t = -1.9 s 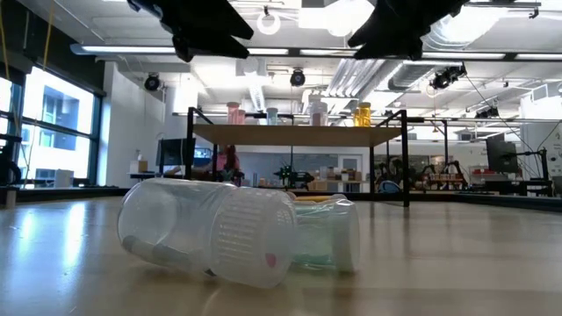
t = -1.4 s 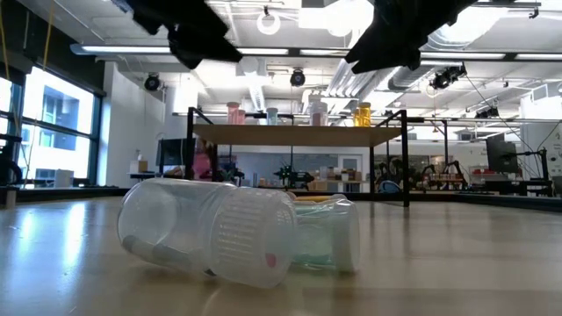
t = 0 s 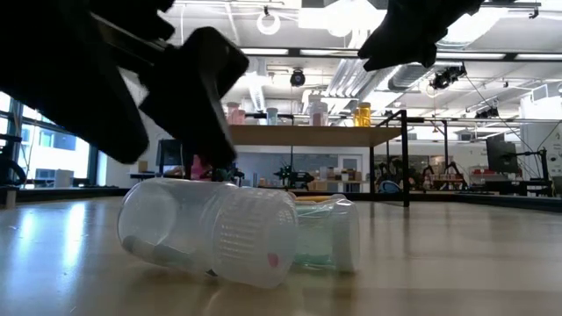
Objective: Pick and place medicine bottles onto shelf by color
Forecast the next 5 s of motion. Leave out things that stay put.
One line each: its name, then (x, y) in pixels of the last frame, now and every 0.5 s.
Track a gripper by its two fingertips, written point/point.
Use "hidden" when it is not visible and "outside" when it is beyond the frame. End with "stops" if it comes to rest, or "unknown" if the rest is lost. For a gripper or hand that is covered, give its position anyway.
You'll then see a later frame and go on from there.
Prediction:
clear bottle with white cap: (209, 232) (209, 232) (220, 243) (212, 243) (226, 134) (258, 46) (307, 28) (313, 14) (273, 14) (270, 21) (271, 23)
robot's left gripper: (249, 163)/(187, 161) (249, 190)/(188, 194) (245, 247)/(179, 269) (233, 252)/(184, 267) (225, 195)/(171, 193) (279, 143)/(248, 136) (322, 82)/(304, 69) (335, 33)/(320, 11) (281, 35)/(269, 17) (277, 46)/(267, 30) (278, 49)/(268, 33)
robot's right gripper: (359, 58)/(364, 70) (358, 58)/(363, 69) (358, 58)/(363, 69) (358, 57)/(363, 69) (359, 56)/(363, 68) (358, 35)/(360, 49) (361, 34)/(360, 49) outside/(337, 18) outside outside outside

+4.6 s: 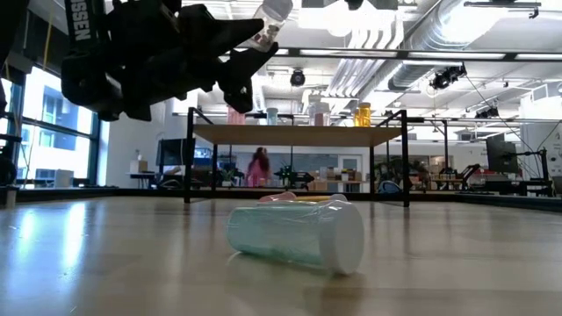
clear bottle with white cap: (270, 22) (271, 23) (273, 24) (273, 27) (287, 15) (311, 12) (333, 45) (330, 85) (327, 108) stops
robot's left gripper: (278, 47)/(267, 30) (278, 49)/(268, 33) (279, 50)/(268, 34) (279, 52)/(269, 36) (284, 72)/(273, 49) (285, 75)/(277, 53) (286, 82)/(278, 61) stops
robot's right gripper: outside outside/(269, 4) outside/(271, 17) (275, 7)/(273, 16) (279, 8)/(277, 16) outside (330, 35)/(335, 40) (323, 83)/(328, 86) (321, 101)/(326, 104) stops

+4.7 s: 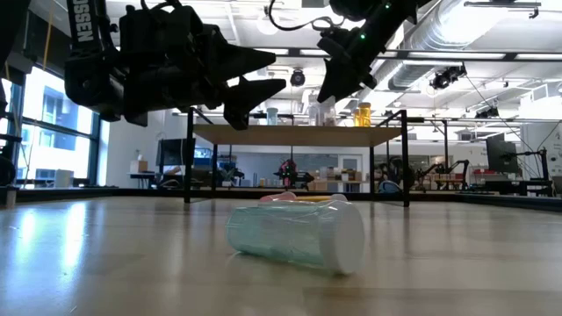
robot's right gripper: (319, 103)/(325, 106) (319, 102)/(328, 106) (323, 70)/(330, 77) (384, 85)/(384, 92) (479, 74)/(472, 88) outside outside outside outside outside outside

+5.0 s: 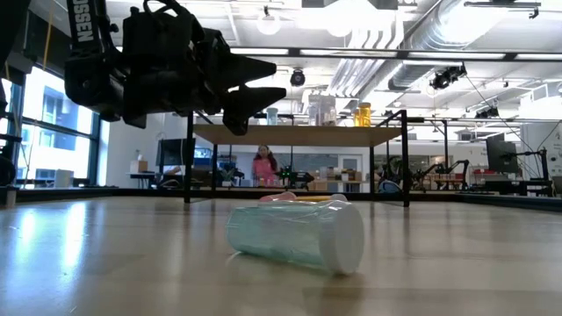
green bottle with white cap: hidden hidden (385, 83) (326, 42) (289, 27) (282, 50) (275, 73) (273, 93) (273, 94) (274, 88) (272, 58)
robot's left gripper: (286, 93)/(278, 73) (285, 107)/(278, 88) (283, 121)/(276, 105) (283, 121)/(276, 106) (283, 122)/(276, 107) (282, 126)/(275, 111) (281, 129)/(274, 114) (283, 120)/(275, 105) (281, 117)/(277, 109) (281, 116)/(278, 110) (283, 71)/(280, 64)
robot's right gripper: outside outside (389, 59)/(385, 68) (318, 32)/(319, 42) outside (288, 4)/(291, 15) (276, 58)/(279, 68) (273, 72)/(275, 82) (275, 74)/(277, 83) (272, 74)/(276, 86) outside/(255, 5)

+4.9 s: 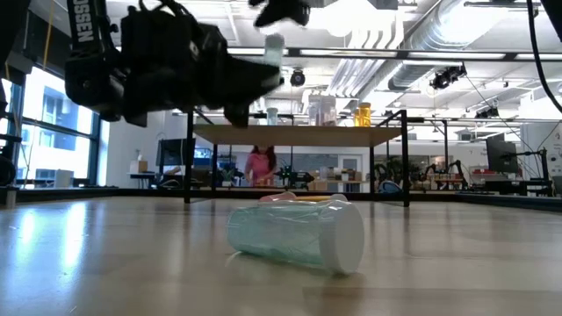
robot's left gripper: (284, 83)/(281, 77) (282, 71)/(280, 64) (282, 69)/(279, 62) (282, 72)/(280, 65) (283, 76)/(280, 71) (284, 78)/(281, 73) (284, 80)/(282, 76) (284, 84)/(282, 80) (284, 84)/(282, 80) (284, 84)/(282, 79) (285, 90)/(282, 83)
robot's right gripper: (253, 9)/(258, 27) outside (323, 13)/(322, 24) (303, 41)/(303, 51) (293, 30)/(296, 42) (278, 34)/(281, 46) (268, 37)/(272, 50) (259, 47)/(263, 56) (263, 50)/(267, 57) stops

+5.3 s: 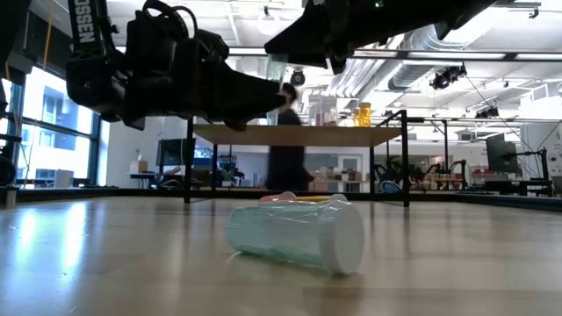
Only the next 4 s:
green bottle with white cap: (277, 65) (285, 21) (284, 25) (274, 62) (266, 101) (267, 111) (269, 116) stops
robot's left gripper: (286, 101)/(281, 91) (274, 89)/(270, 75) (245, 31)/(239, 15) (226, 14)/outside (226, 22)/(221, 4) stops
robot's right gripper: (266, 51)/(270, 57) (277, 8)/(280, 15) (275, 17)/(280, 22) (268, 52)/(273, 56) (258, 92)/(263, 95) (259, 112)/(265, 114) (260, 112)/(266, 114) (261, 115)/(270, 117) (259, 108)/(268, 111)

